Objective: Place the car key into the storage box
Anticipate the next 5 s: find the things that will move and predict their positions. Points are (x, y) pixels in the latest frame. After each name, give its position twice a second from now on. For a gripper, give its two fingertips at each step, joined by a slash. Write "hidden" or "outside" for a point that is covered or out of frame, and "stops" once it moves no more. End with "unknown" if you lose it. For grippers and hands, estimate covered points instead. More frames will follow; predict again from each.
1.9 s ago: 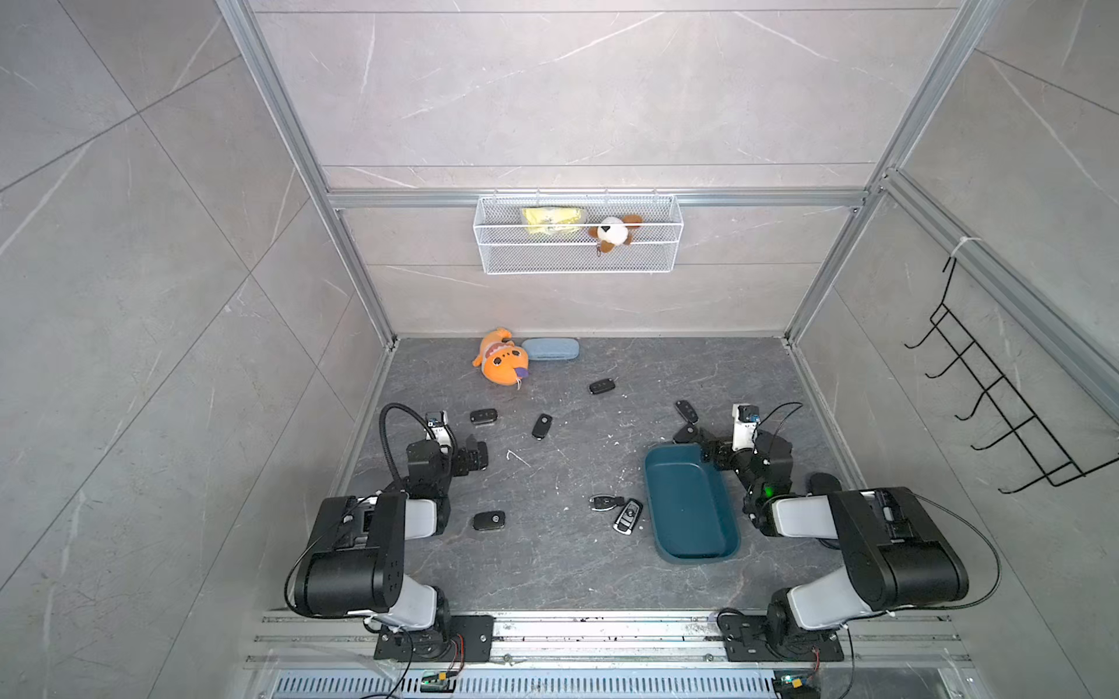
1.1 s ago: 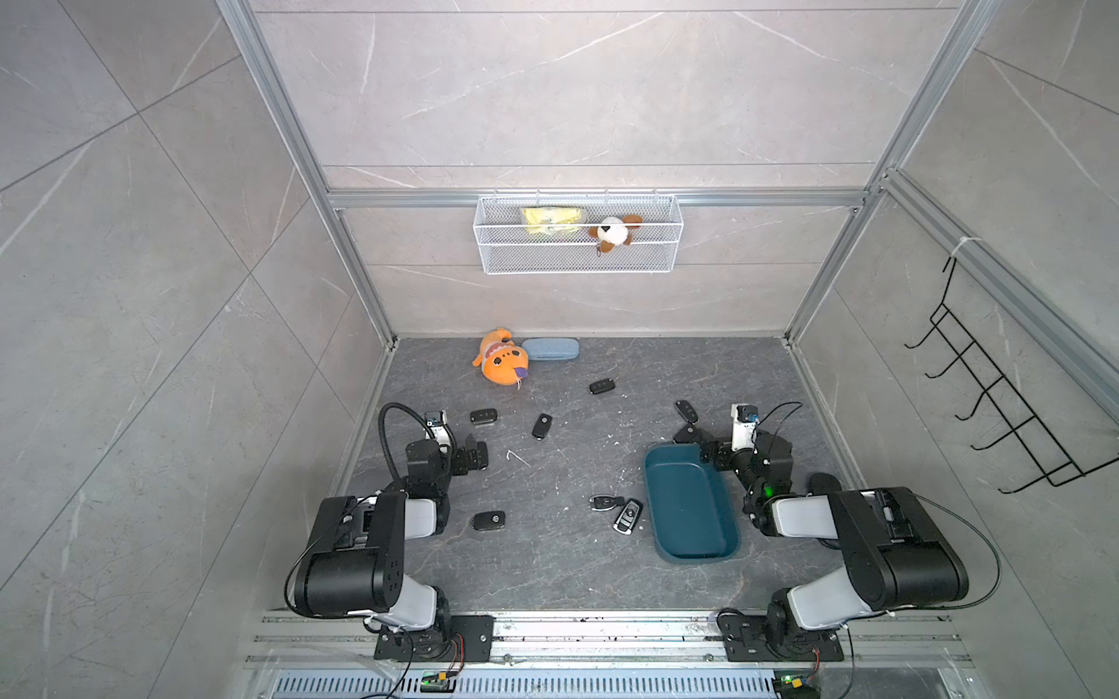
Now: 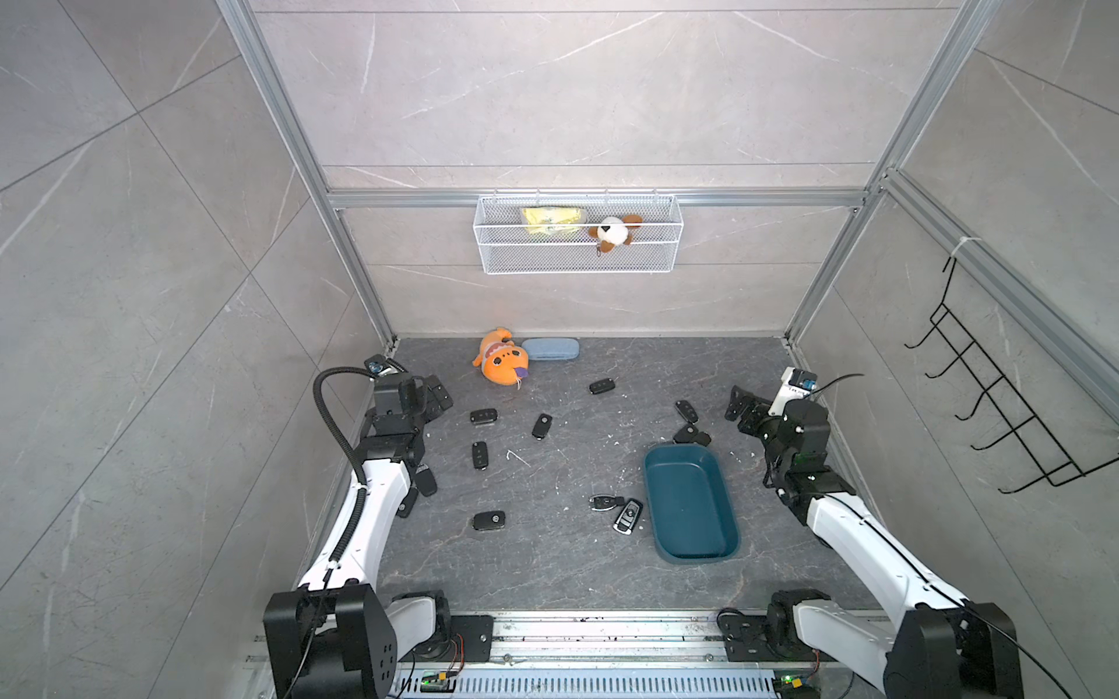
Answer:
teal storage box: (691, 502) (691, 502) (691, 502) (691, 502) (665, 503) (632, 505) (613, 504) (608, 504) (619, 507) stops
silver and black car key: (628, 516) (628, 516) (628, 516) (628, 516) (608, 517) (580, 517) (562, 514) stops
slim black car key: (607, 502) (607, 502) (607, 502) (607, 502) hidden hidden (558, 484) stops
robot's left gripper: (394, 405)/(436, 383) (441, 431)/(481, 412) (507, 456)/(548, 454) (513, 463)/(556, 463) (496, 455)/(542, 453) (463, 451)/(512, 447) (448, 458)/(499, 452) (459, 456)/(509, 450) (465, 455)/(515, 449) (480, 452)/(528, 447) (508, 435)/(553, 433)
robot's right gripper: (733, 388)/(776, 403) (711, 404)/(747, 421) (671, 440)/(708, 449) (634, 502)/(673, 504) (599, 515)/(634, 513) (552, 515)/(587, 511) (539, 517)/(577, 511) (573, 526)/(612, 520) (604, 511)/(642, 510) (608, 471)/(653, 470) (663, 440)/(705, 450)

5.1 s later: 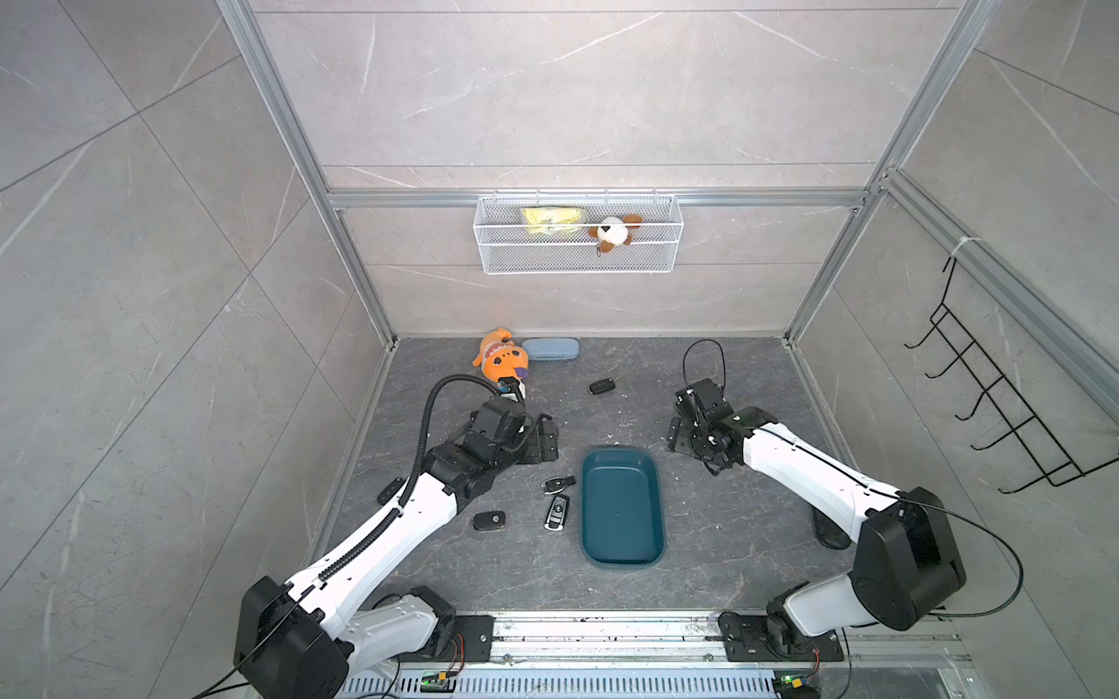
black car key: hidden hidden (696, 444) (698, 446) (691, 451) (651, 471) (642, 484) stops
robot's left gripper: (512, 433)/(557, 431) (521, 426)/(565, 425) (521, 423)/(565, 421) (521, 422)/(565, 420) (524, 423)/(568, 419) (514, 443)/(558, 437) (499, 446)/(544, 440) (496, 452)/(541, 446) (497, 453)/(542, 447) (496, 453)/(541, 447) (468, 449)/(512, 436)
robot's right gripper: (672, 439)/(711, 450) (684, 453)/(711, 463) (683, 439)/(706, 449) (692, 438)/(705, 444) (691, 436)/(705, 441) (650, 458)/(666, 459) (628, 482)/(643, 481) (631, 478)/(647, 476) (630, 479)/(651, 478) (622, 470)/(652, 469) (604, 449)/(649, 450)

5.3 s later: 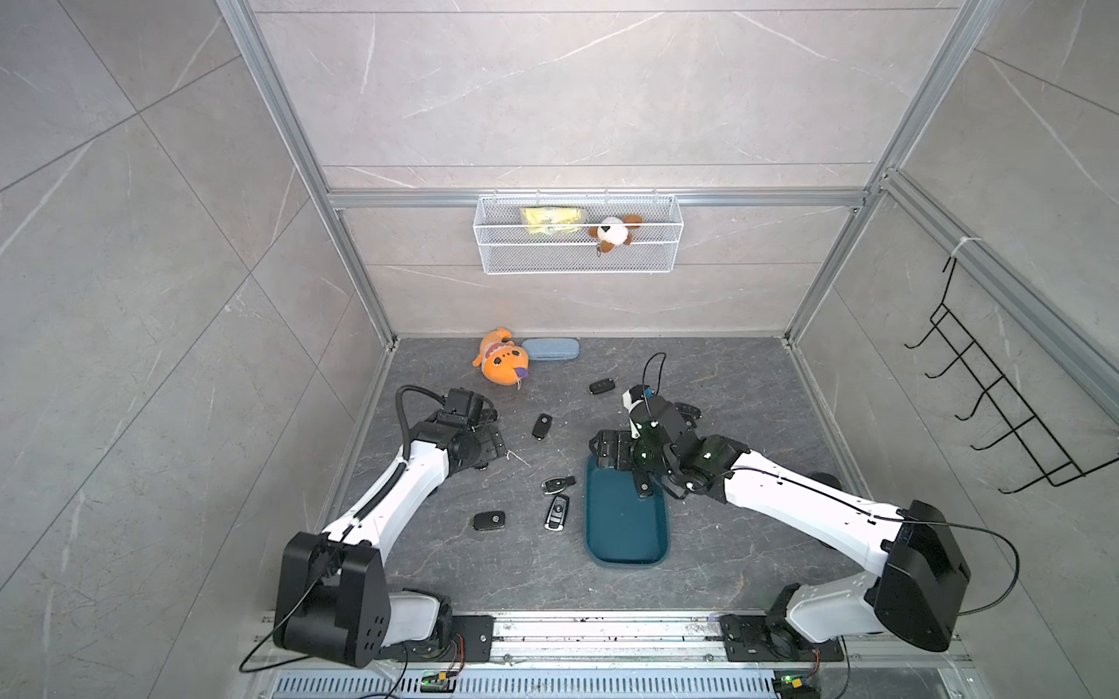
black car key: (479, 454) (479, 454) (479, 454) (482, 454) (526, 456) hidden hidden (626, 481) stops
robot's left gripper: (458, 460)/(496, 445) (466, 463)/(491, 454) (470, 464)/(489, 457) (476, 462)/(489, 457) (521, 458)/(535, 455) (587, 461)/(602, 459) (613, 477)/(627, 476) (619, 483)/(633, 483) (619, 485)/(637, 484) (619, 483)/(640, 482) (610, 467)/(644, 465)
robot's right gripper: (591, 444)/(631, 444) (584, 439)/(623, 438) (585, 441)/(625, 439) (587, 444)/(627, 441) (611, 447)/(650, 446) (648, 457)/(687, 459) (662, 464)/(702, 465) (664, 465)/(704, 467) (664, 466)/(705, 468) (663, 467)/(704, 470) (669, 439)/(714, 447)

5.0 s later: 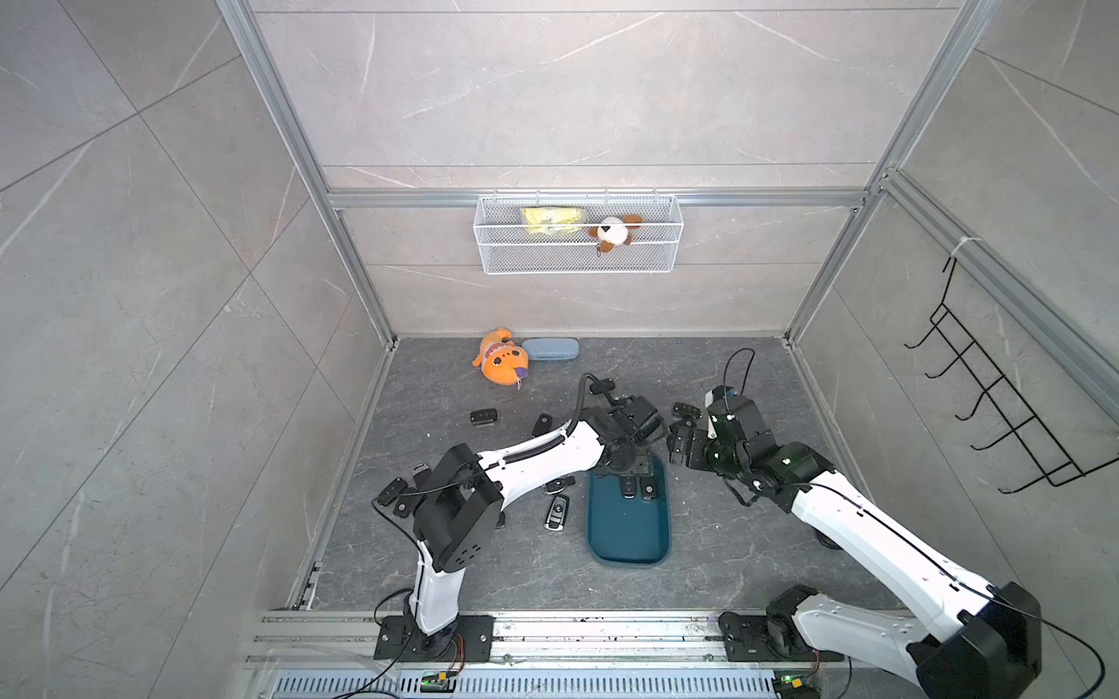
black car key: (680, 426) (680, 426) (680, 426) (680, 427) (683, 433) (681, 443) (656, 455) (620, 484) stops
robot's left gripper: (613, 467)/(644, 466) (589, 454)/(636, 455) (573, 447)/(619, 448) (566, 440)/(612, 440) (565, 439)/(609, 438) (560, 445)/(604, 445) (554, 449)/(598, 447) (540, 455)/(585, 452) (531, 458)/(577, 454) stops
robot's right gripper: (668, 441)/(712, 448) (670, 424)/(711, 440) (669, 419)/(699, 434) (671, 417)/(694, 431) (680, 426)/(692, 433) (681, 436)/(695, 443) (649, 445)/(664, 450) (611, 477)/(626, 479) (600, 479)/(615, 481) (610, 479)/(626, 480) (605, 476)/(627, 478)

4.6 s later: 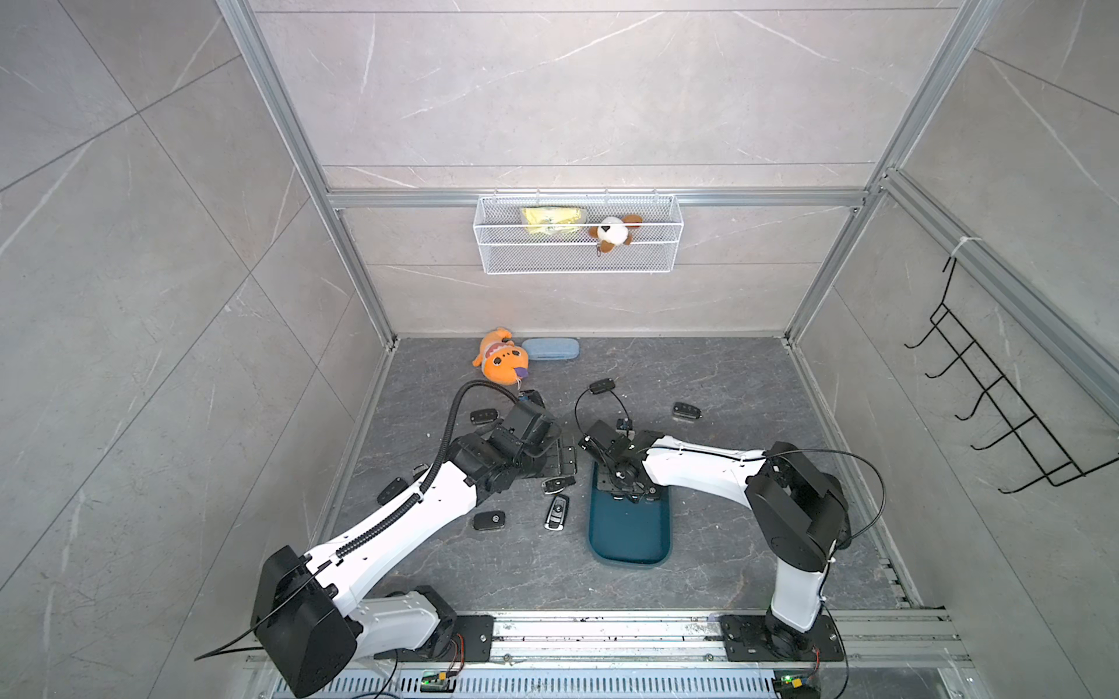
black car key: hidden hidden (542, 425) (542, 425) (542, 425) (542, 425) (555, 427) (589, 454) (615, 479) (608, 483) (605, 484)
robot's left gripper: (529, 457)/(575, 452) (528, 456)/(573, 451) (512, 443)/(555, 433) (515, 425)/(548, 420) (533, 421)/(556, 421) (537, 427)/(550, 427) (545, 429)/(558, 427) (581, 452)/(596, 451) (609, 471)/(625, 471) (602, 479)/(616, 479) (598, 477)/(618, 478)
robot's right gripper: (610, 479)/(627, 481) (604, 475)/(626, 477) (592, 457)/(636, 460) (600, 433)/(644, 437) (619, 425)/(663, 432) (625, 427)/(668, 434) (628, 439)/(669, 446) (646, 447)/(685, 457) (662, 453)/(701, 465) stops

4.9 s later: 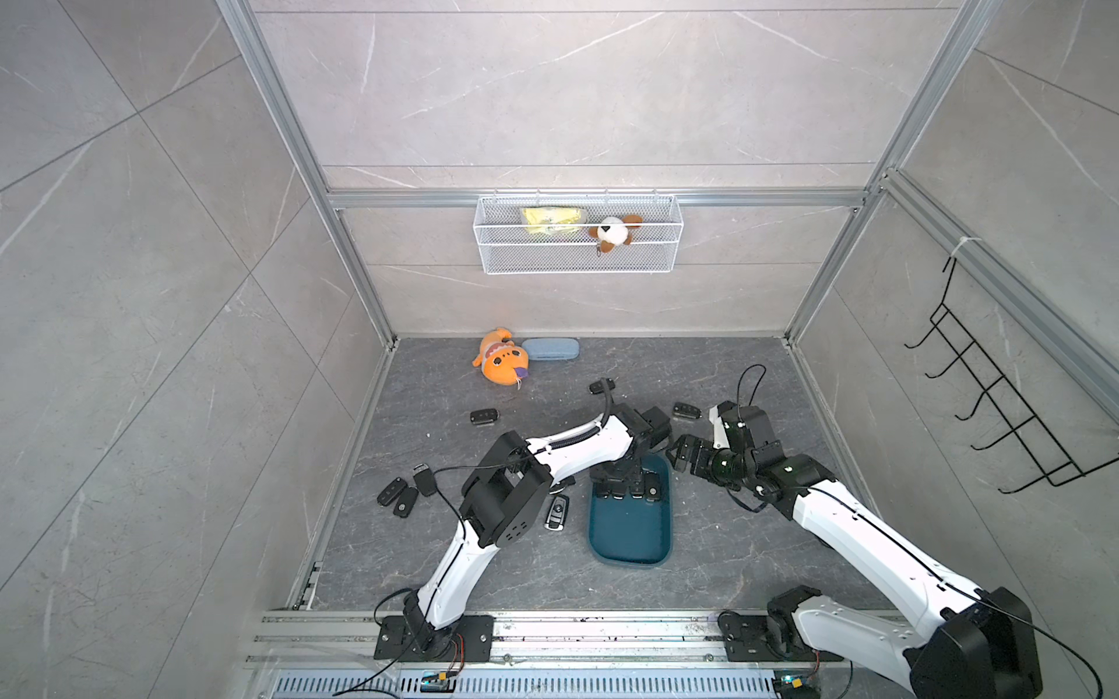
black car key: (685, 411) (685, 411) (685, 411) (685, 411) (685, 411) (685, 411) (685, 414) (684, 419) (683, 420) (683, 426) (673, 444)
robot's left gripper: (598, 477)/(618, 478) (599, 477)/(618, 478) (597, 483)/(613, 483) (598, 484)/(620, 484) (589, 452)/(624, 451) (553, 437)/(598, 432) (536, 434)/(580, 425) (536, 435)/(580, 426) (535, 441)/(579, 431) (530, 448)/(574, 437) (535, 456)/(578, 446)
robot's right gripper: (667, 452)/(705, 465) (666, 452)/(703, 466) (663, 454)/(701, 468) (662, 454)/(699, 468) (660, 417)/(698, 432) (658, 390)/(696, 403) (650, 390)/(684, 401) (654, 404)/(690, 414) (666, 413)/(691, 419) (674, 423)/(689, 426) (672, 427)/(688, 430)

